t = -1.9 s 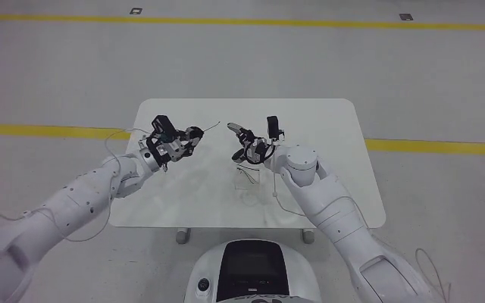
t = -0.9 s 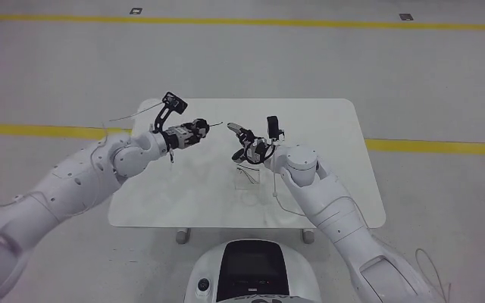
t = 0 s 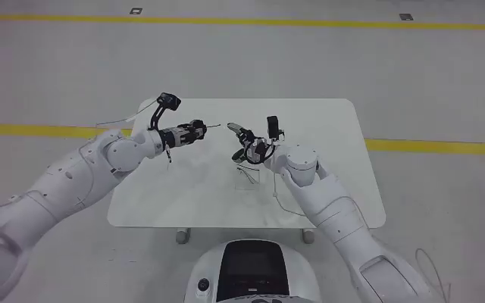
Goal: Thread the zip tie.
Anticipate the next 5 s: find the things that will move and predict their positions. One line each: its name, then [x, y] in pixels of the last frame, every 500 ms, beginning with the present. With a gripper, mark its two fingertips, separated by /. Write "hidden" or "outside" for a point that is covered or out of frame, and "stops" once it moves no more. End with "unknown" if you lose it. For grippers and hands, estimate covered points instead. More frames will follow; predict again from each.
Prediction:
black zip tie: [207, 127] [204, 126] [202, 129] [205, 142] [209, 156] [214, 157] [219, 156] stops
robot's left gripper: [205, 128]/[205, 128] [203, 130]/[204, 130] [200, 129]/[200, 129] [203, 154]/[203, 154] [204, 158]/[204, 158] [213, 157]/[213, 157] [214, 157]/[214, 157] [215, 156]/[215, 155] [212, 157]/[212, 157] stops
robot's right gripper: [229, 122]/[235, 155] [246, 116]/[249, 148] [254, 113]/[256, 144] [268, 111]/[265, 142] [265, 114]/[263, 144] [255, 122]/[255, 151] [246, 133]/[246, 160] [243, 138]/[242, 165] [240, 139]/[238, 165] [233, 153]/[233, 159] [232, 153]/[232, 157]

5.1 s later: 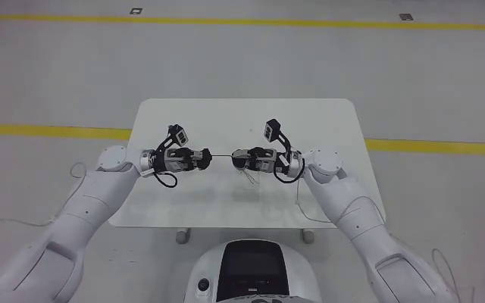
black zip tie: [220, 155] [220, 156] [221, 154] [221, 154] [214, 159] [214, 161] [216, 162] [215, 164] [213, 166] [210, 167] [208, 167]
robot's left gripper: [211, 157]/[211, 157] [211, 157]/[211, 157] [213, 162]/[209, 151] [210, 169]/[200, 143] [216, 177]/[209, 151] [219, 177]/[212, 151] [218, 179]/[208, 153] [221, 181]/[213, 156] [221, 176]/[216, 160] [221, 173]/[218, 161] [221, 171]/[220, 163]
robot's right gripper: [232, 154]/[232, 156] [232, 154]/[232, 155] [233, 153]/[233, 153] [235, 150]/[235, 151] [229, 157]/[229, 158] [227, 159]/[227, 159] [230, 160]/[230, 160] [227, 162]/[227, 162] [227, 163]/[227, 163] [225, 165]/[225, 165] [224, 166]/[224, 166]

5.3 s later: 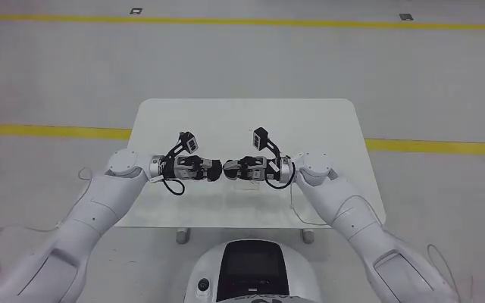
black zip tie: [207, 167] [207, 167] [206, 167] [205, 167] [204, 164] [199, 153] stops
robot's left gripper: [221, 170]/[220, 164] [221, 167]/[221, 166] [221, 167]/[221, 167] [219, 165]/[219, 165] [219, 163]/[219, 162] [211, 149]/[211, 149] stops
robot's right gripper: [222, 167]/[223, 167] [222, 167]/[222, 167] [222, 167]/[222, 167] [228, 149]/[229, 173] [231, 146]/[231, 175] [231, 146]/[231, 175] [231, 146]/[231, 175] [231, 146]/[231, 175] [230, 148]/[244, 171] [223, 163]/[250, 175] [222, 164]/[255, 165]

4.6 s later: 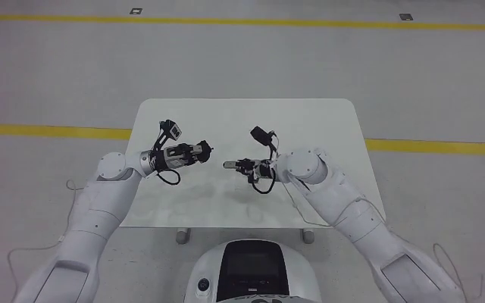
robot's right gripper: [223, 163]/[250, 175] [223, 162]/[257, 161] [223, 160]/[259, 156] [228, 176]/[262, 162] [232, 183]/[265, 165] [230, 184]/[259, 165] [245, 175]/[246, 175] [244, 178]/[245, 177] [242, 184]/[247, 180] [244, 178]/[244, 178] [244, 179]/[245, 178]

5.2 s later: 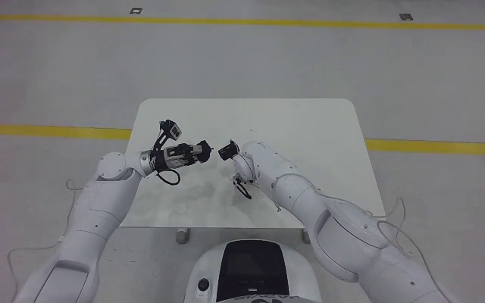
robot's right gripper: [244, 179]/[246, 178] [239, 180]/[248, 174] [239, 180]/[249, 173] [243, 178]/[244, 178] [244, 178]/[244, 178] [243, 179]/[246, 177] [244, 180]/[247, 179] [244, 176]/[245, 176] [245, 170]/[245, 170] stops

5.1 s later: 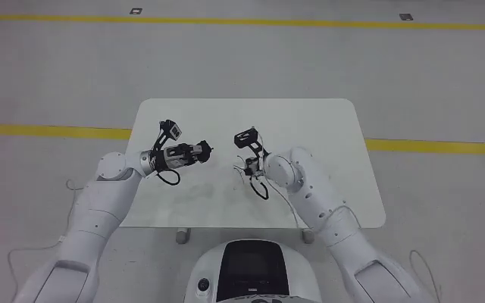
black zip tie: [244, 164] [241, 160] [233, 142] [232, 135] [231, 136] [230, 136] [224, 138] [220, 140] [217, 141] stops
robot's right gripper: [246, 167]/[246, 167] [240, 159]/[241, 159] [229, 143]/[229, 143] [234, 133]/[234, 132] [233, 134]/[233, 134] [229, 136]/[230, 136] [222, 139]/[223, 138] [218, 141]/[218, 141] stops

